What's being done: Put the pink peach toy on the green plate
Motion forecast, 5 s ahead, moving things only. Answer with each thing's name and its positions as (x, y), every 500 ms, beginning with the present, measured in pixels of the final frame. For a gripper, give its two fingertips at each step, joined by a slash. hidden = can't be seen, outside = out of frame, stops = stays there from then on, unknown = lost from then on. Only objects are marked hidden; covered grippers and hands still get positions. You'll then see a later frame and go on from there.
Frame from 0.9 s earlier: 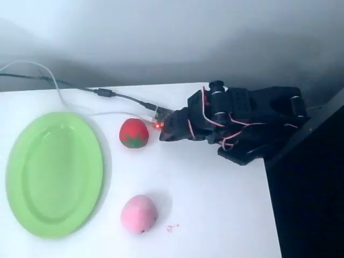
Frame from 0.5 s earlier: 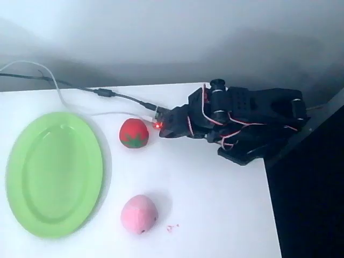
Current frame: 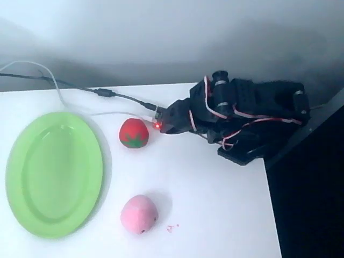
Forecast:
pink peach plush toy: (139, 214) (139, 214) (132, 217) (127, 218) (129, 220) (125, 216) (107, 198) (89, 180) (76, 169) stops
gripper: (146, 131)/(146, 131) (116, 202)/(147, 195) outside/(149, 251) (123, 257)/(145, 242) outside/(147, 240) (96, 253)/(110, 244) (70, 203)/(75, 200) (33, 167)/(39, 166) (34, 175)/(72, 173) (34, 137)/(50, 140) (142, 128)/(142, 128)

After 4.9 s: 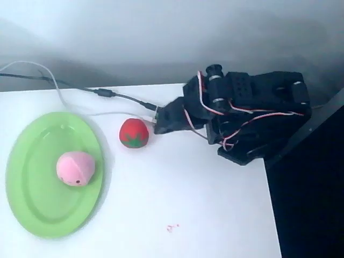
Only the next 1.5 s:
gripper: (134, 125)/(134, 125) (146, 140)/(146, 140) (157, 141)/(157, 141) (157, 142)/(157, 142)

